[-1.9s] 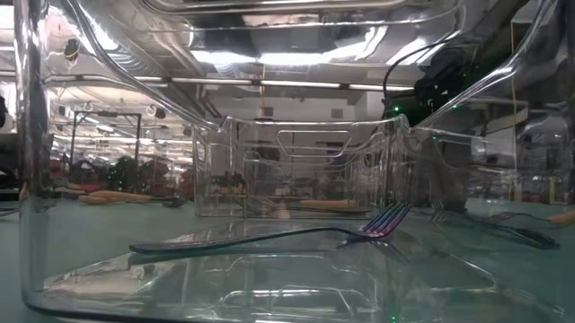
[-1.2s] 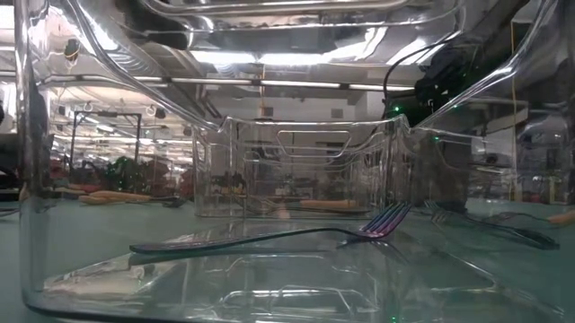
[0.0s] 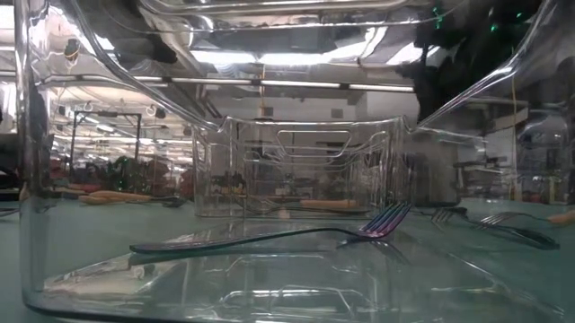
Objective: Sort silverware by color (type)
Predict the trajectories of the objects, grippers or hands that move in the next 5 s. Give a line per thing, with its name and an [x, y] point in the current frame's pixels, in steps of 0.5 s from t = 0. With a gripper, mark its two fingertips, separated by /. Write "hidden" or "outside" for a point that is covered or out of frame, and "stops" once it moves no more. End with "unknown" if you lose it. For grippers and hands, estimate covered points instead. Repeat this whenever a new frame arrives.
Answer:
iridescent fork: [440, 111] [385, 59] [368, 41] [346, 36] [382, 78] [395, 104] [393, 198] [331, 240] [270, 260] stops
robot's left gripper: [176, 61]/[175, 57] [179, 57]/[178, 53] [185, 42]/[184, 36] [182, 37]/[182, 31] [183, 38]/[183, 32] [183, 38]/[183, 32] [183, 38]/[183, 32] [183, 38]/[182, 32] [167, 42]/[165, 31] [85, 79]/[78, 60] outside
robot's right gripper: [413, 142]/[413, 142] [362, 53]/[362, 54] [341, 28]/[341, 28] [327, 20]/[327, 20] [325, 64]/[325, 64] [332, 81]/[332, 81] [332, 79]/[337, 94] [330, 75]/[338, 97] [324, 1]/[329, 29] outside outside

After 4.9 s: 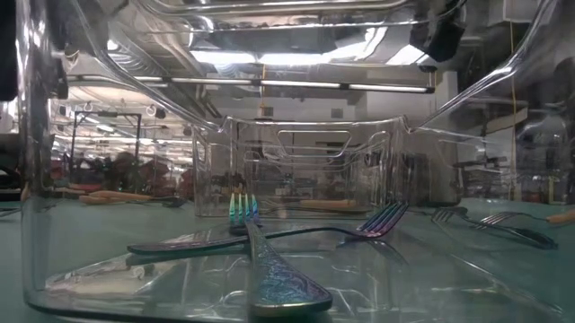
wooden-handled fork: [7, 213] [7, 213] [7, 213] [7, 213] [10, 212] [26, 199] [55, 146] [102, 84] [157, 44] [218, 42] [278, 40]
robot's left gripper: [3, 101]/outside outside outside outside outside outside [41, 157]/[41, 156] [142, 81]/[143, 79] [232, 6]/[233, 4] outside [297, 0]/outside
robot's right gripper: outside outside/[357, 2] outside/[358, 2] outside/[358, 2] outside/[357, 2] outside/[357, 1] outside/[349, 9] outside/[346, 13] [338, 8]/[341, 25] [319, 19]/[323, 31] [307, 23]/[311, 33]

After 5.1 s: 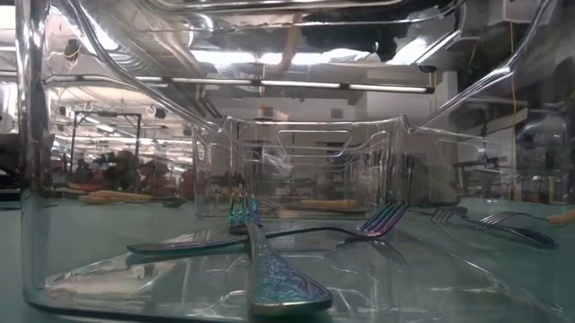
wooden-handled fork: [290, 39] [313, 47] [317, 50] [319, 53] [324, 61] [319, 79] [316, 87] [334, 101] [329, 142] [327, 164] [327, 169]
robot's left gripper: [300, 0]/outside outside outside outside [312, 8]/[315, 5] [271, 38]/[273, 36] [258, 31]/[260, 29] stops
robot's right gripper: [307, 25]/[311, 35] [305, 31]/[310, 39] [306, 33]/[308, 35] [307, 35]/[308, 37] [312, 53]/[313, 54] [307, 77]/[308, 77] [312, 99]/[312, 99] [333, 110]/[333, 110] [328, 162]/[328, 162] [329, 182]/[329, 182] [330, 182]/[330, 182]

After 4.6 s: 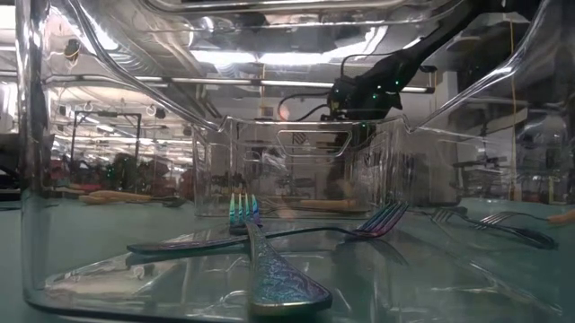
wooden-handled fork: [327, 169] [327, 169] [327, 169] [320, 182] [310, 203] stops
robot's left gripper: [259, 31]/[260, 29] [259, 32]/[260, 29] [259, 31]/[260, 29] [259, 31]/[260, 29] [259, 31]/[260, 29] [260, 35]/[262, 33] [232, 59]/[234, 58] [208, 72]/[209, 72] [211, 75]/[212, 74] [217, 73]/[218, 72] [217, 73]/[218, 72]
robot's right gripper: [329, 182]/[329, 182] [330, 182]/[330, 183] [330, 183]/[330, 183] [330, 183]/[330, 183] [329, 182]/[330, 183] [330, 159]/[330, 160] [330, 122]/[329, 125] [362, 74]/[361, 77] [408, 72]/[410, 74] [405, 148]/[409, 150] [388, 189]/[393, 189]

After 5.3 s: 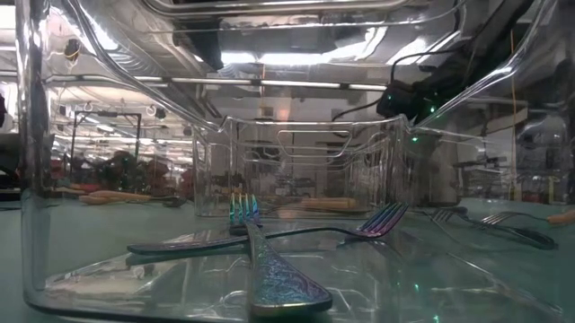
dark metal fork: [429, 211] [429, 211] [429, 211] [429, 211] [428, 197] [400, 157] [347, 95] [329, 119] [318, 155] [304, 184] [298, 183]
robot's left gripper: [217, 72]/[218, 71] [217, 72]/[218, 71] [217, 72]/[218, 71] [217, 72]/[218, 71] [217, 72]/[218, 71] [217, 70]/[218, 70] [216, 68]/[217, 67] [208, 51]/[209, 49] [193, 32]/[194, 29] [178, 17]/[178, 13] [124, 4]/outside
robot's right gripper: [386, 202]/[392, 202] [384, 213]/[390, 212] [387, 214]/[388, 214] [388, 211]/[388, 211] [399, 187]/[399, 187] [370, 139]/[370, 139] [322, 83]/[322, 83] [300, 103]/[300, 103] [294, 144]/[294, 144] [295, 182]/[295, 182] [293, 182]/[293, 182]

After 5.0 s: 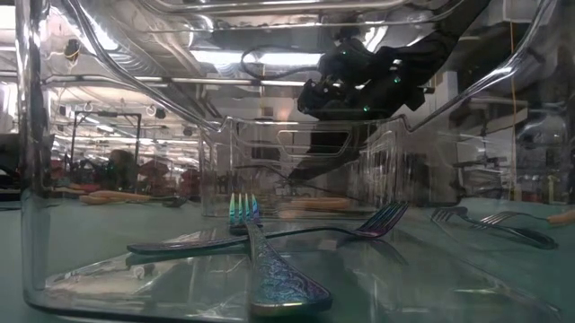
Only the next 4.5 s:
dark metal fork: [298, 183] [298, 183] [298, 190] [298, 196] [298, 203] stops
robot's left gripper: [124, 4]/outside outside outside outside outside outside outside outside outside outside

